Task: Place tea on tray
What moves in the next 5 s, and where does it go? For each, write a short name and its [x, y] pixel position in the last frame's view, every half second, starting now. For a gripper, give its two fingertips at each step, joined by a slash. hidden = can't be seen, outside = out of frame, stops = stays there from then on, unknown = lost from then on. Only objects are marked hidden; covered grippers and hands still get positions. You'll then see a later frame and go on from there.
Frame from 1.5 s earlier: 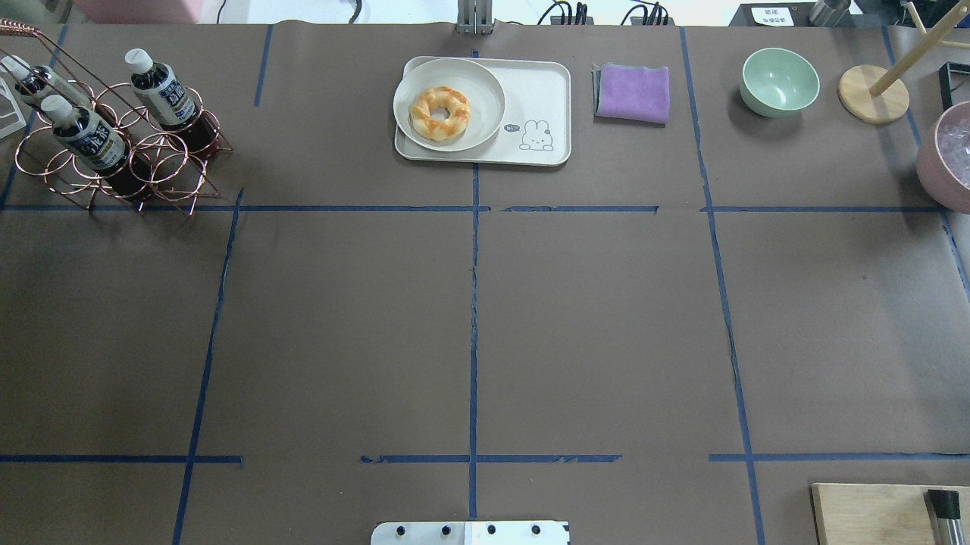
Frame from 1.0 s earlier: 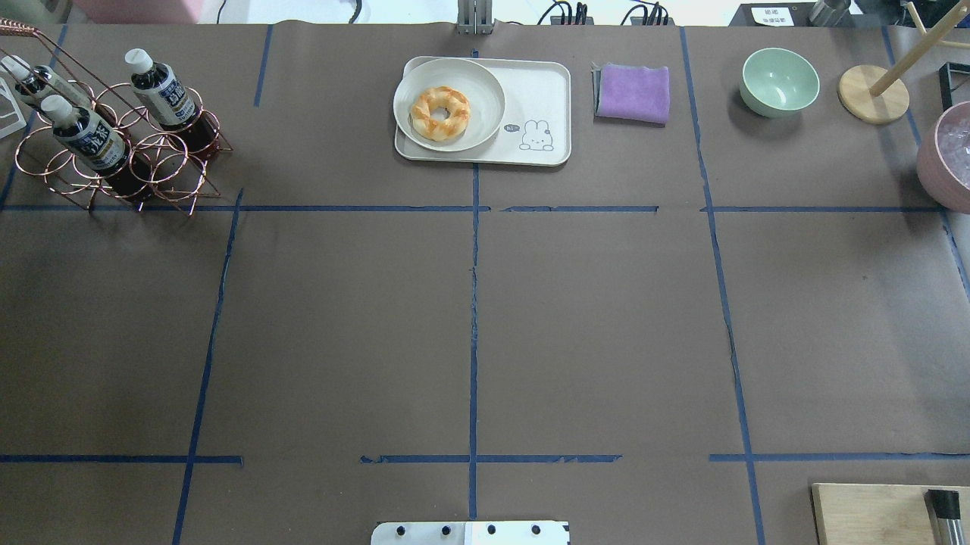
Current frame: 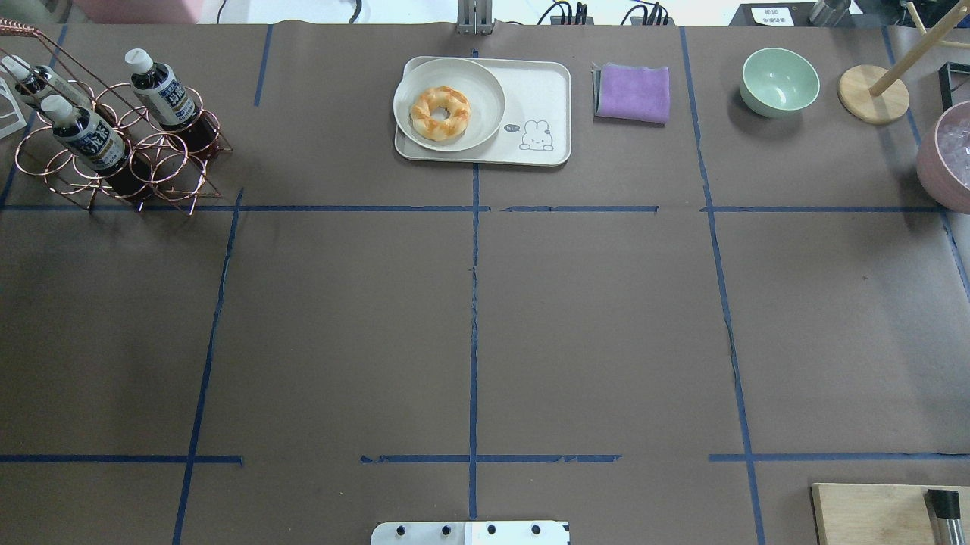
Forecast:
dark tea bottle with white cap: [100, 150] [100, 150] [100, 150] [100, 150] [100, 150] [100, 150] [100, 150] [100, 150] [102, 147] [103, 139] [90, 133]
robot's left gripper: outside outside outside/[55, 132] [27, 102]/[81, 104] [42, 103]/[91, 106] [44, 106]/[90, 109] [49, 107]/[86, 109] [55, 107]/[79, 109] [58, 103]/[80, 104] [56, 92]/[78, 94] [38, 74]/[62, 76]

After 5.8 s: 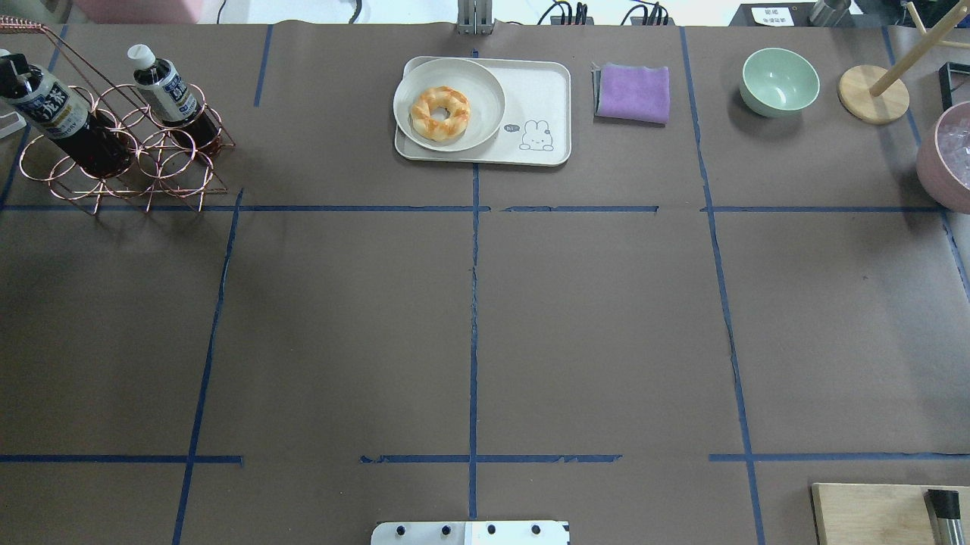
dark tea bottle with white cap: [70, 124] [51, 132] [71, 127] [197, 155] [328, 190] [428, 221] [465, 234] stops
robot's left gripper: outside/[24, 65] outside outside [110, 90]/[135, 91] [295, 146]/[321, 147] [421, 182]/[446, 180] [447, 203]/[471, 202] [432, 211]/[481, 208] [409, 206]/[483, 206] [234, 210]/[307, 222] [0, 219]/[79, 231]

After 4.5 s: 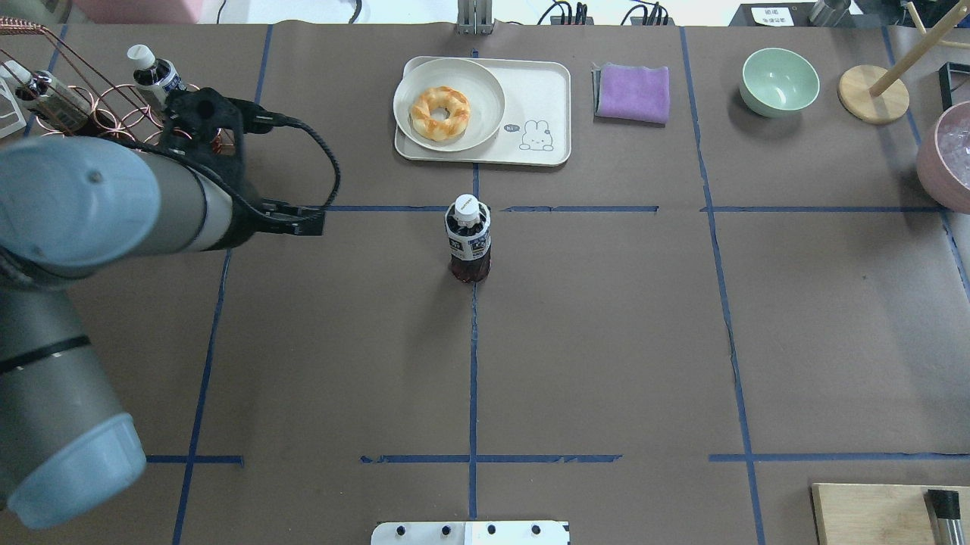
dark tea bottle with white cap: [468, 241] [468, 241] [468, 241] [468, 241] [468, 241] [468, 241] [468, 241] [468, 241] [468, 241] [475, 217] [488, 178]
robot's left gripper: [239, 209]/[312, 221] [6, 219]/[85, 232] outside outside outside stops
robot's right gripper: outside outside outside [830, 164]/[887, 165] [645, 159]/[711, 168] [479, 166]/[551, 177] [427, 180]/[493, 186] [443, 201]/[491, 204] [445, 207]/[486, 209] [454, 209]/[478, 210] [482, 138]/[506, 139]

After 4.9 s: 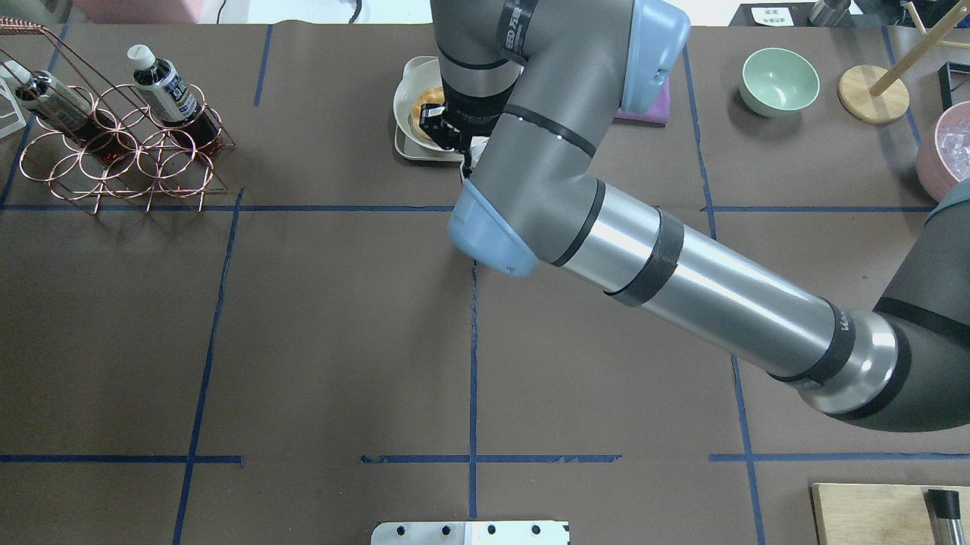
dark tea bottle with white cap: [483, 185] [509, 146] [534, 108] [547, 89] stops
robot's right gripper: [472, 158]/[496, 159] [513, 54]/[536, 54] [534, 43]/[556, 44] [538, 49]/[560, 50] [529, 54]/[560, 54] [524, 8]/[587, 14] [645, 23]/[710, 23] [860, 129]/[918, 112] outside outside outside

